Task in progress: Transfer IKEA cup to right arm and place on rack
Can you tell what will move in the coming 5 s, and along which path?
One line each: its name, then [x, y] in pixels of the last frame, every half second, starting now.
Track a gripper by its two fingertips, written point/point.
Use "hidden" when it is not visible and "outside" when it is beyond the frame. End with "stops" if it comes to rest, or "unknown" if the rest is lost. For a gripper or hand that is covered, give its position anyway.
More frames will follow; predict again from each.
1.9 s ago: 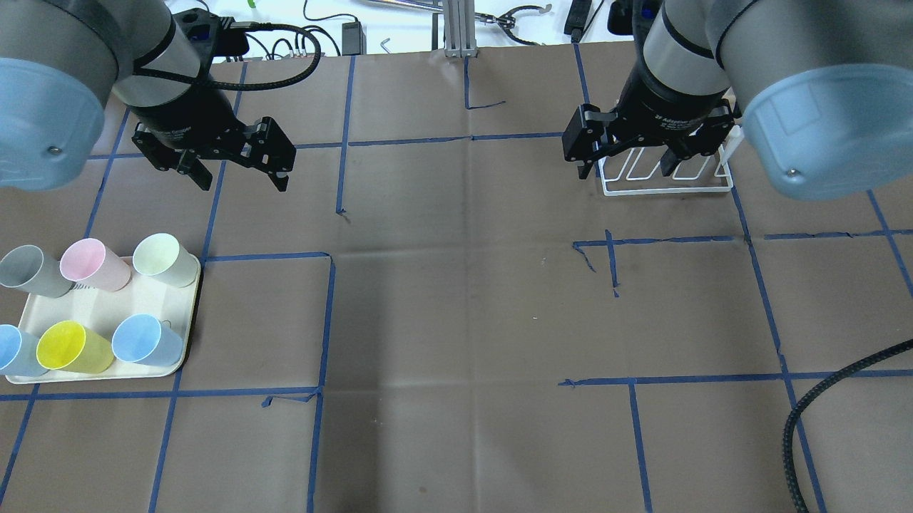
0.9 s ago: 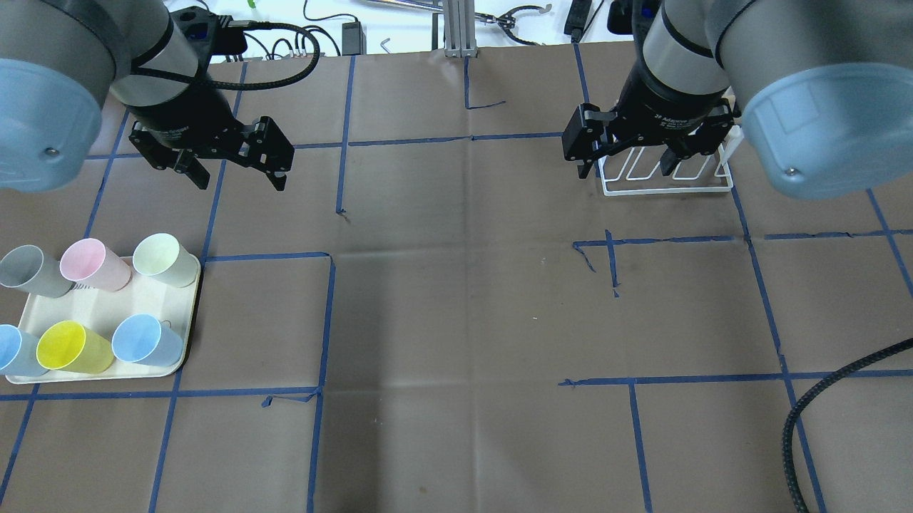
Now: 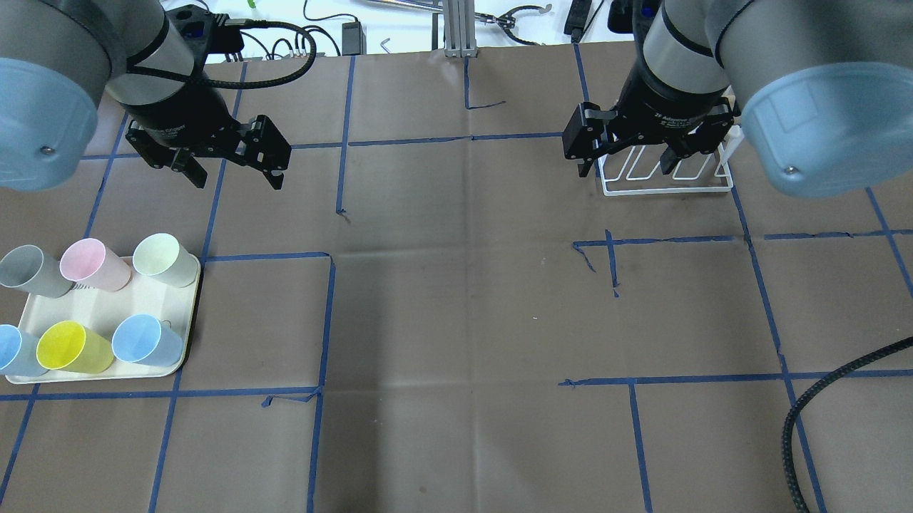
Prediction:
white plastic cup: [167, 261] [167, 261] [167, 261] [167, 261] [167, 261] [167, 261] [167, 261] [163, 260] [143, 249] [121, 235] [116, 188]
robot's left gripper: [207, 182]/[277, 183] [170, 178]/[239, 178] [93, 178]/[160, 182] [83, 184]/[145, 190] [128, 210]/[181, 215] [142, 250]/[192, 251] [151, 260]/[200, 261] [160, 263]/[196, 264] [173, 262]/[176, 262] [137, 229]/[138, 229] [128, 176]/[129, 176]
robot's right gripper: [584, 171]/[659, 169] [584, 170]/[659, 168] [584, 169]/[659, 168] [584, 169]/[659, 168] [583, 169]/[658, 168] [583, 170]/[658, 169] [581, 171]/[656, 170] [556, 152]/[625, 154] [512, 126]/[574, 147] [476, 112]/[525, 152] [474, 117]/[502, 171]

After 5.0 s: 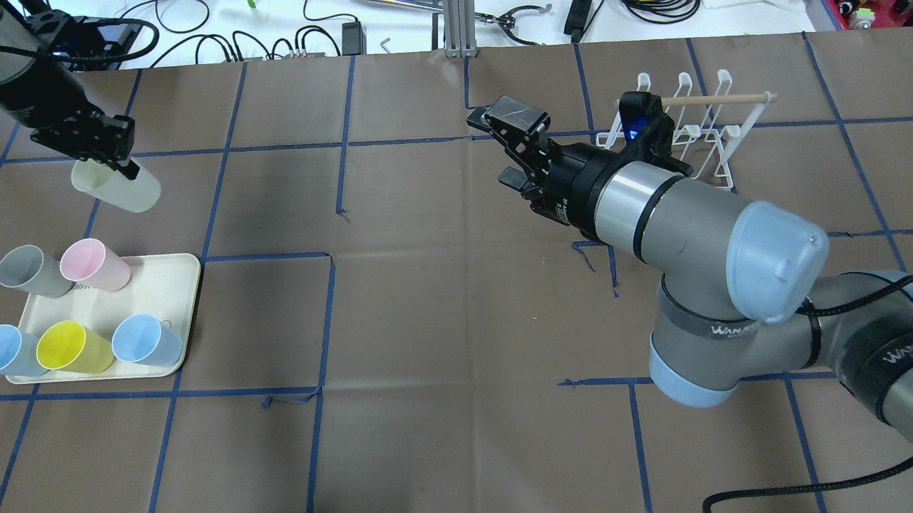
white plastic cup: [117, 184] [230, 149] [326, 102] [388, 113] [423, 131] [440, 134] [444, 140] [444, 147] stops
robot's left gripper: [135, 173]/[137, 173] [251, 137]/[253, 137] [343, 96]/[344, 96] [396, 127]/[398, 128] [429, 153]/[430, 154] [447, 156]/[449, 157] [450, 163]/[451, 164] stops
robot's right gripper: [474, 116]/[501, 171] [489, 101]/[507, 161] [508, 89]/[522, 151] [508, 110]/[518, 174] [495, 121]/[498, 188] [470, 125]/[476, 190] [464, 113]/[470, 178] [454, 100]/[461, 165] [446, 107]/[454, 171] [442, 115]/[450, 166] [441, 114]/[448, 161]

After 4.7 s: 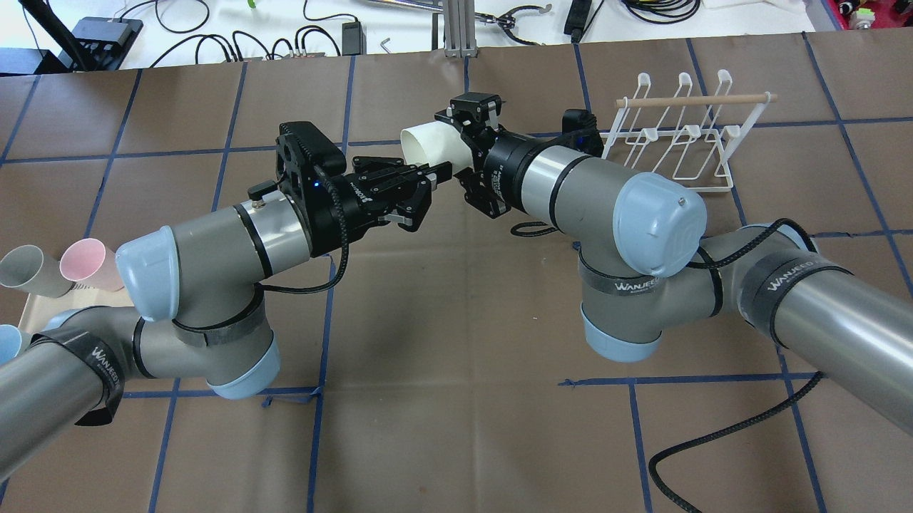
white plastic cup: [441, 147] [441, 147] [444, 139] [482, 101] [535, 62] [595, 41] [641, 35] [647, 47] [649, 60] [643, 77] [632, 98]
robot's left gripper: [450, 167]/[451, 168] [439, 158]/[459, 172] [413, 148]/[456, 179] [356, 131]/[401, 155] [293, 126]/[344, 129] [265, 162]/[326, 158] [213, 187]/[285, 185] [159, 200]/[233, 195] [77, 279]/[149, 274] [54, 330]/[119, 327] [96, 340]/[154, 337]
robot's right gripper: [441, 116]/[448, 162] [441, 114]/[448, 160] [444, 106]/[450, 153] [486, 57]/[491, 104] [535, 23]/[553, 61] [588, 5]/[621, 23] [626, 2]/[666, 2] [631, 17]/[671, 13] [634, 32]/[672, 29] [630, 49]/[667, 47] [624, 52]/[675, 49]

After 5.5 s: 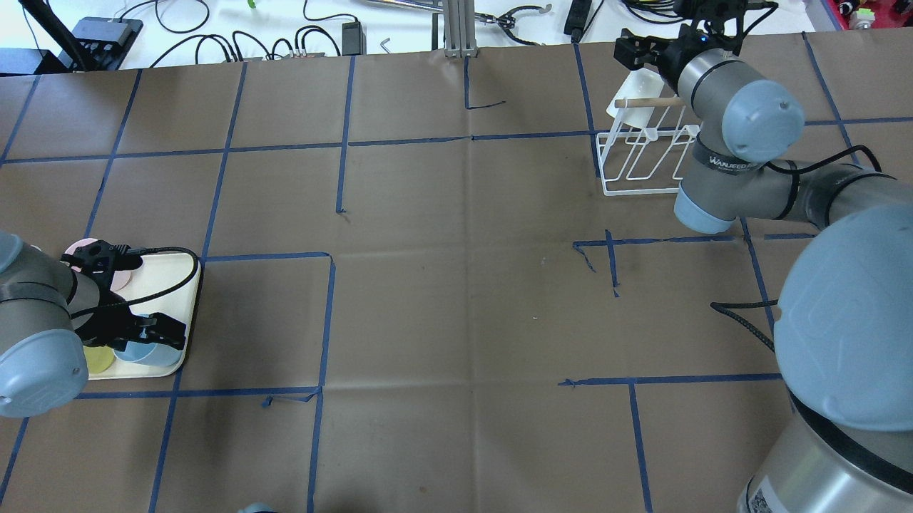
light blue plastic cup: [147, 341] [147, 341] [144, 340] [131, 327] [105, 280] [134, 190] [248, 135] [305, 127] [361, 119] [413, 114] [423, 123]
robot's left gripper: [127, 344]/[181, 342] [139, 340]/[192, 340] [143, 339]/[182, 340] [151, 328]/[152, 328] [117, 275]/[119, 275] [139, 176]/[140, 177] [262, 123]/[263, 123] [324, 64]/[325, 64] [389, 84]/[390, 85] [423, 133]/[424, 134] [438, 150]/[439, 151]
robot's right gripper: [626, 32]/[679, 28] outside outside outside/[621, 3] [524, 18]/[562, 66] [520, 27]/[538, 91] [529, 38]/[530, 108] [528, 51]/[527, 120] [512, 70]/[508, 140] [505, 84]/[500, 154] [500, 96]/[495, 166]

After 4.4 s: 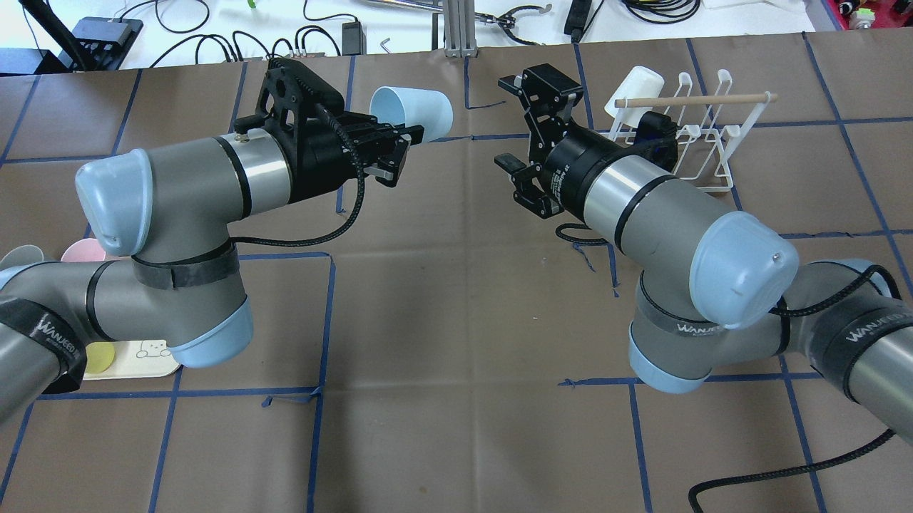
light blue plastic cup: [412, 113] [422, 122] [431, 132] [432, 133] [432, 133] [432, 133] [431, 134] [431, 134] [429, 134] [439, 124] [511, 71]
robot's left gripper: [421, 131]/[422, 132] [437, 148]/[438, 149] [439, 154]/[440, 154] [439, 153]/[440, 154] [439, 153]/[440, 154] [438, 153]/[440, 154] [438, 152]/[439, 153] [437, 148]/[439, 150] [409, 130]/[450, 162] [354, 110]/[401, 140] [264, 96]/[318, 110]
robot's right gripper: [505, 83]/[500, 153] [501, 95]/[496, 165] [486, 108]/[481, 176] [459, 107]/[457, 175] [447, 98]/[446, 166] [440, 94]/[440, 161] [434, 105]/[434, 151] [432, 105]/[433, 150] [432, 105]/[432, 148] [439, 96]/[439, 139] [516, 28]/[514, 72]

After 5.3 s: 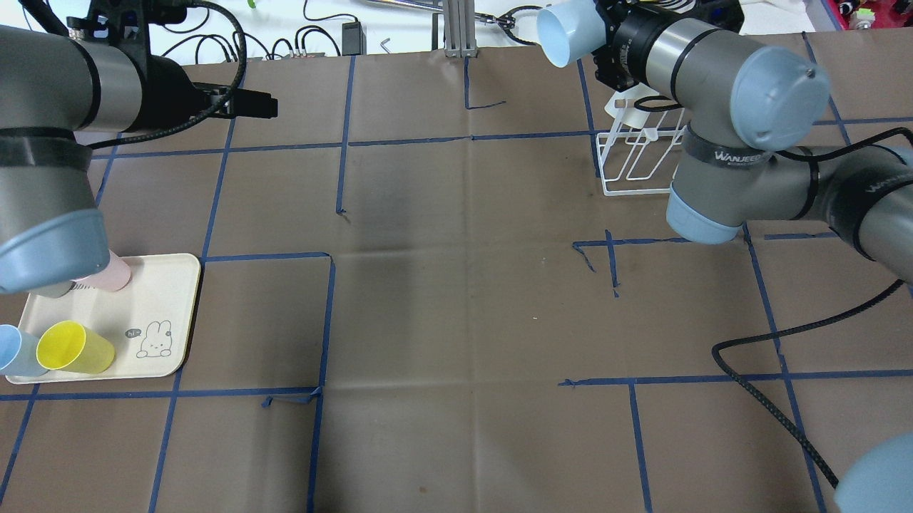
light blue plastic cup: [573, 29] [649, 28] [727, 32] [760, 34] [756, 40] [748, 47] [743, 50] [737, 55] [731, 66] [724, 79] [718, 92]
robot's left gripper: [217, 102]/[275, 107] [183, 146]/[250, 150] [178, 180]/[251, 180] [198, 204]/[270, 197] [203, 212]/[273, 209] [202, 211]/[272, 208] [203, 210]/[272, 208] stops
robot's right gripper: outside/[581, 34] outside/[671, 12] outside [745, 1]/outside outside [733, 18]/[771, 15] [727, 25]/[764, 23] [722, 26]/[758, 23] [718, 35]/[753, 33] [714, 38]/[762, 35] [712, 36]/[768, 33]

